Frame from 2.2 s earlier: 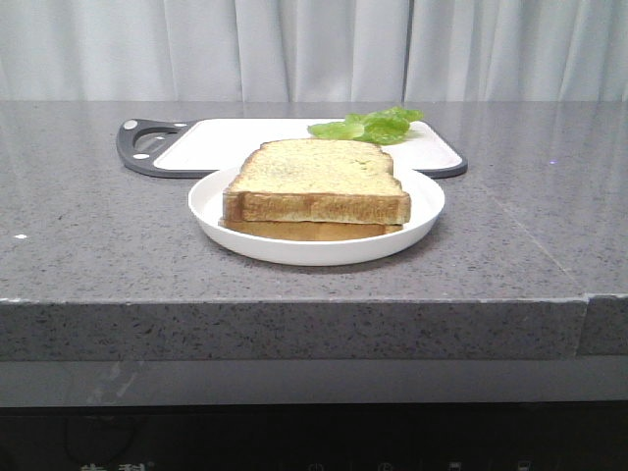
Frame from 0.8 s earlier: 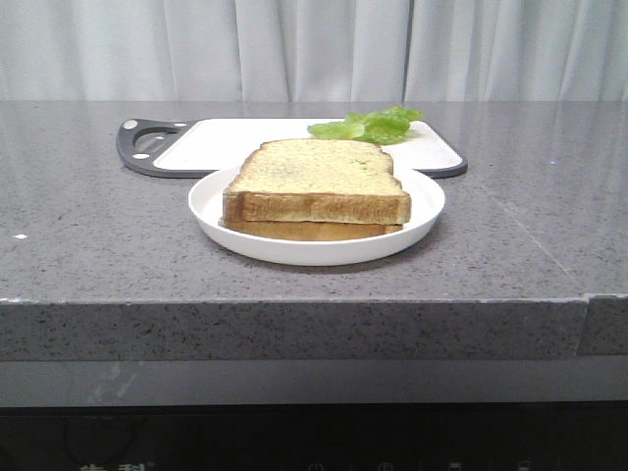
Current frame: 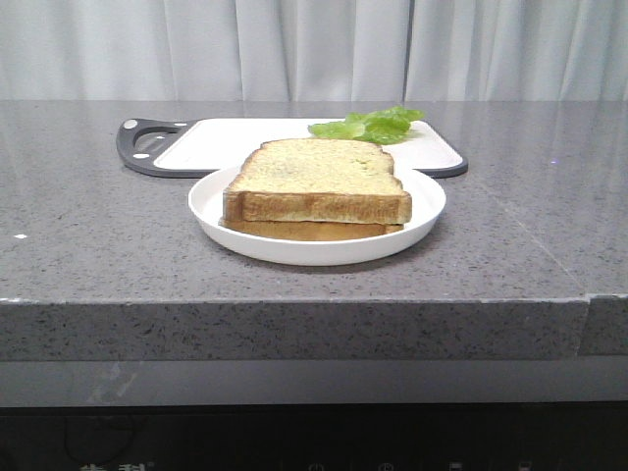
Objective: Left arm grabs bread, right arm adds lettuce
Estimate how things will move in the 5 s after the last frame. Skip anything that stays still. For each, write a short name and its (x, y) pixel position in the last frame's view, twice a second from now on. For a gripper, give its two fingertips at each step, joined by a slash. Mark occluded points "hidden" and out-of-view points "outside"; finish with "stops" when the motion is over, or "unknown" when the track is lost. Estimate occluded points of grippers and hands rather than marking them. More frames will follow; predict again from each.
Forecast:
slice of bread: (316, 182) (316, 182) (316, 182) (316, 182) (316, 182) (311, 177) (272, 116) (114, 60) (16, 45) (13, 52) (13, 54)
robot's left gripper: outside outside (90, 98)/(136, 66) (231, 154)/(272, 131) (254, 188)/(294, 166) (273, 176)/(279, 173) (237, 83)/(241, 80) outside outside stops
robot's right gripper: outside outside outside outside outside outside outside outside (512, 9)/(562, 37) (425, 65)/(461, 86) (390, 106)/(421, 127)

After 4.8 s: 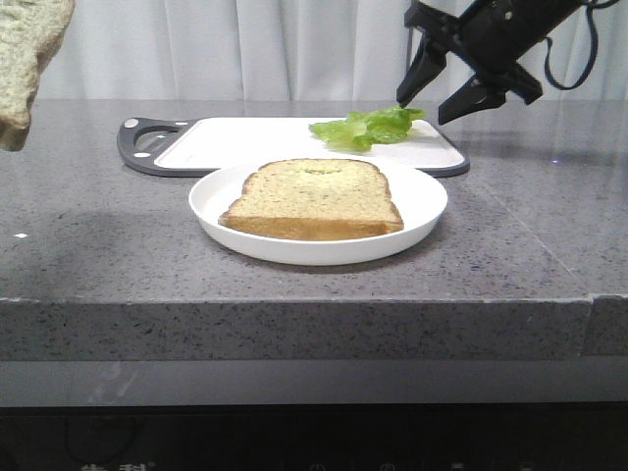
slice of bread: (13, 54) (13, 54) (13, 54) (12, 56) (12, 56) (12, 56) (12, 56) (13, 55) (138, 33) (292, 85) (299, 139)
green lettuce leaf: (368, 129) (364, 129) (367, 110) (385, 15) (316, 12) (292, 81) (308, 136) (329, 171) (329, 169) (328, 172) (328, 179)
robot's left gripper: outside outside outside outside outside outside outside outside outside (235, 55)/(238, 50) (252, 129)/(256, 124)
robot's right gripper: (403, 96)/(436, 116) (379, 110)/(402, 129) (385, 93)/(387, 95) outside outside (323, 14)/(325, 19) (335, 102)/(340, 109) (363, 117)/(403, 152) outside/(574, 30) outside outside

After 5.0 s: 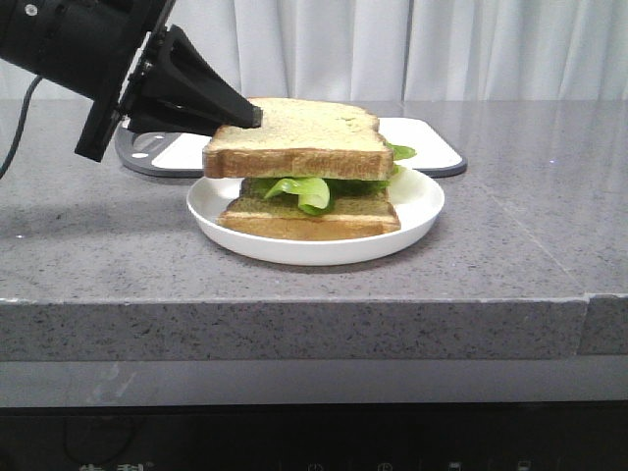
slice of bread: (299, 139) (294, 153) stops
robot's left gripper: (252, 129)/(256, 124) (210, 133)/(242, 88) outside outside stops

